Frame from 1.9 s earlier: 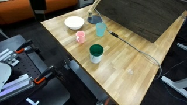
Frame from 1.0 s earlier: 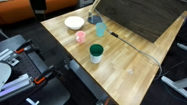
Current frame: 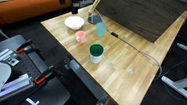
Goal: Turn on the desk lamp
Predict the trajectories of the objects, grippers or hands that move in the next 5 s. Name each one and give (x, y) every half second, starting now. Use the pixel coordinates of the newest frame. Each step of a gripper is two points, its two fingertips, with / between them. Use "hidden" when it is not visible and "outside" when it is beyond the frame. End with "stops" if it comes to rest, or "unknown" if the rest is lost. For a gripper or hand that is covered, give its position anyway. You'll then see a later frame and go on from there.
gripper: (75, 13)/(63, 4) (82, 8)/(69, 2) (94, 2)/(80, 0) (95, 1)/outside (102, 3)/(88, 1) (116, 6)/(101, 4) (115, 6)/(101, 5) (118, 7)/(104, 6) (120, 12)/(108, 10) (122, 16)/(114, 14) (120, 20)/(118, 19)

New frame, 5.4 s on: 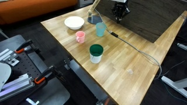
gripper: (118, 23)/(118, 23) (116, 27)/(116, 26) (116, 28)/(116, 28) (116, 29)/(116, 29) (116, 31)/(115, 31) (115, 32)/(115, 32) (115, 32)/(115, 32) (116, 30)/(116, 30) (117, 29)/(117, 29) (119, 27)/(119, 27) (118, 29)/(118, 29)

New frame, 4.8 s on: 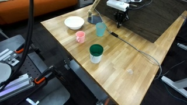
gripper: (118, 27)/(118, 27) (116, 31)/(116, 31) (113, 33)/(113, 32) (112, 34)/(112, 34) (113, 34)/(113, 33) (113, 32)/(113, 32) (115, 30)/(115, 30) (115, 31)/(115, 31) (115, 33)/(115, 33) (115, 33)/(115, 33) (119, 21)/(119, 21)

